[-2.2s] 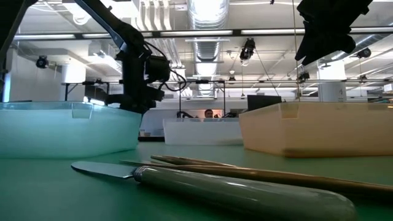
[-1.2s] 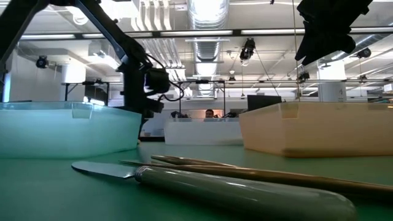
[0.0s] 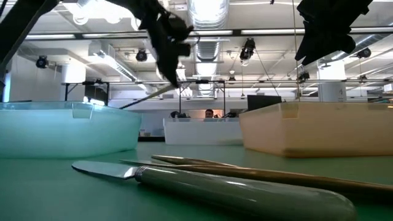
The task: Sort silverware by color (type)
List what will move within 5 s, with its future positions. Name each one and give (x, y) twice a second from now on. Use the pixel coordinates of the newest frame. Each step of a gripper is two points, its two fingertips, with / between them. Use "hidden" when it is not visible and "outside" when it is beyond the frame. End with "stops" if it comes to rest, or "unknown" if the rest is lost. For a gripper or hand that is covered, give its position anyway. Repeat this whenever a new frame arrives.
green-handled utensil: (146, 98) (192, 96) (204, 111) hidden hidden hidden hidden hidden hidden hidden hidden
robot's left gripper: (177, 88)/(178, 88) (216, 73)/(217, 72) (225, 100)/(226, 98) (222, 83)/(222, 79) (201, 65)/(199, 60) (214, 65)/(214, 56) (222, 49)/(221, 38) (186, 79)/(171, 60) (242, 83)/(224, 64) (327, 141)/(327, 141) (330, 197)/(330, 215)

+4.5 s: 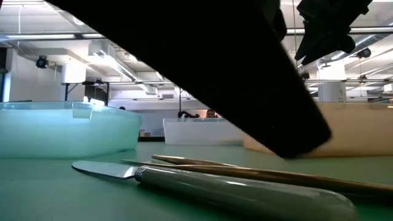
green-handled knife: (221, 189) (218, 189) (204, 185) (197, 183) (195, 182) (192, 180) (209, 183) (189, 196) (181, 201) (193, 201) (204, 199)
robot's left gripper: (327, 141)/(327, 141) (330, 197)/(330, 215) (309, 220)/outside (314, 217)/outside outside outside outside outside outside outside outside

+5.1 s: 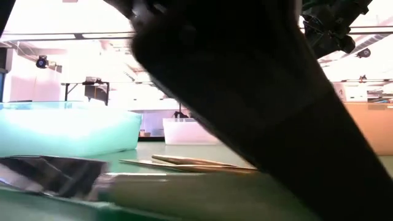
green-handled knife: (206, 199) (225, 116) (255, 84) (284, 51) (310, 56) (323, 93) hidden hidden hidden hidden hidden
gold knife: (270, 176) (206, 161) stops
slim gold utensil: (264, 174) (239, 157) stops
robot's left gripper: outside (347, 102)/(349, 100) (358, 37)/(360, 35) outside outside (350, 73)/(353, 72) (343, 53)/(354, 38) (242, 45)/(249, 35) outside outside outside
robot's right gripper: (296, 60)/(302, 64) (296, 60)/(302, 64) (291, 57)/(297, 61) (310, 68)/(314, 71) (305, 50)/(312, 54) (304, 48)/(311, 52) (308, 51)/(314, 56) (343, 90)/(350, 93) (373, 121)/(378, 120) (381, 130)/(386, 127) (382, 134)/(386, 129)

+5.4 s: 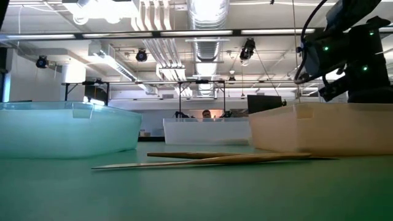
robot's right gripper: (385, 136)/(385, 131) (374, 99)/(373, 96) (297, 57)/(304, 57) (281, 99)/(287, 98) (266, 124)/(270, 122) (265, 138)/(269, 137) (267, 145)/(270, 144) (280, 130)/(281, 130) (243, 79)/(243, 80) (208, 86)/(209, 87) (215, 84)/(219, 88)

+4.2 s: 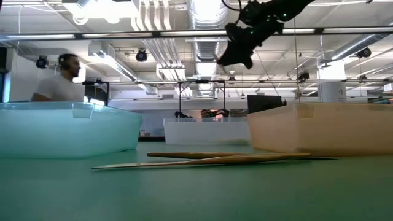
gold knife: (206, 161) (206, 161) (206, 161) (206, 161) (206, 161) (206, 161) (206, 161) (206, 161) (209, 161) (211, 160) (222, 138)
robot's left gripper: outside outside outside outside outside (246, 5)/outside (255, 117)/(266, 113) (249, 159)/(255, 167) (240, 192)/(247, 198) (242, 194)/(245, 196) (253, 162)/(253, 162)
robot's right gripper: (221, 64)/(222, 65) (212, 94)/(212, 95) (224, 67)/(227, 75) (268, 32)/(268, 43) (307, 10)/(303, 23) outside/(369, 7) outside/(390, 3) outside/(378, 8) outside/(373, 9) outside/(373, 9) outside/(373, 6)

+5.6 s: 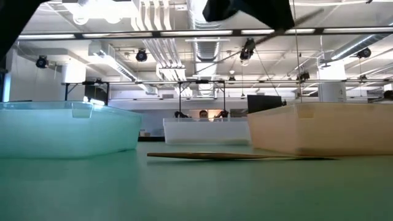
gold knife: (260, 41) (208, 7) (170, 1) (135, 1) (91, 57) hidden hidden hidden hidden hidden hidden
robot's left gripper: (288, 31)/(288, 30) outside outside outside (98, 56)/(98, 56) (61, 87)/(59, 85) (64, 48)/(60, 39) (80, 10)/outside (83, 13)/(79, 2) (92, 7)/outside (103, 19)/(100, 7)
robot's right gripper: outside outside (265, 0)/(267, 8) (234, 18)/(236, 25) (218, 36)/(221, 42) (217, 60)/(222, 66) (226, 81)/(230, 88) (232, 93)/(235, 109) (225, 124)/(218, 130) (235, 138)/(225, 142) (209, 136)/(206, 136)

